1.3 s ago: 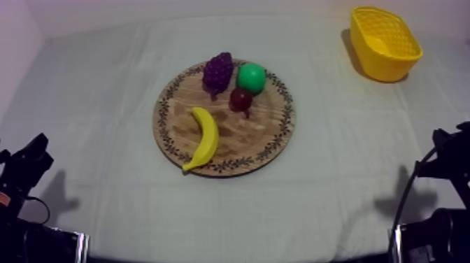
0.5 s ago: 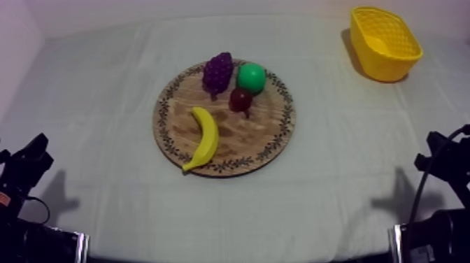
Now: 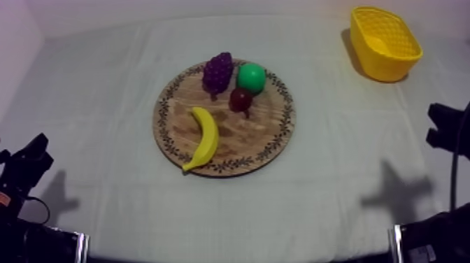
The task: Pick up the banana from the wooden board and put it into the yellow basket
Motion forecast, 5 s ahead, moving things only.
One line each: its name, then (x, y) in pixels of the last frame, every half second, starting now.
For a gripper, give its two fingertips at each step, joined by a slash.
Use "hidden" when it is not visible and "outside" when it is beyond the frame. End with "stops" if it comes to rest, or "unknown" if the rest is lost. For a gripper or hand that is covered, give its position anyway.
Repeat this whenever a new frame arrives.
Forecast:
robot's right gripper: (431, 111)/(432, 110) (386, 68)/(387, 68) (300, 94)/(303, 93) (230, 115)/(235, 114) (220, 116)/(230, 113) (203, 136)/(257, 111) (200, 130)/(251, 107) (185, 132)/(232, 110) (184, 132)/(227, 113) (183, 132)/(225, 112) (190, 139)/(226, 119)

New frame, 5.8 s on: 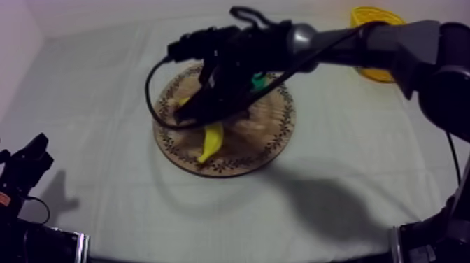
yellow banana: (208, 129) (246, 38) (320, 5) (389, 12) (398, 23) (392, 35) (389, 43) (387, 47) stops
robot's right gripper: (199, 122)/(214, 113) (226, 31)/(243, 28) outside (394, 3)/(406, 8) (393, 24)/(405, 28) (384, 32)/(396, 35) (382, 35)/(396, 39) (396, 32)/(401, 33) (427, 47)/(429, 48) (431, 78)/(434, 79) (416, 123)/(420, 122)

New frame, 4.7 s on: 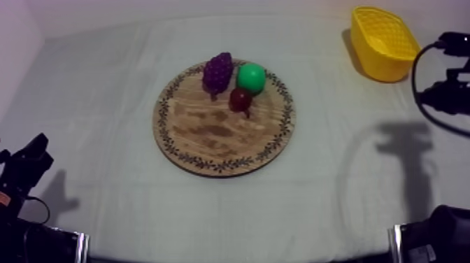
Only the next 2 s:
robot's right gripper: (425, 95)/(428, 94) (415, 139)/(419, 138) (423, 141)/(427, 141) (429, 134)/(430, 134) (430, 132)/(430, 132)

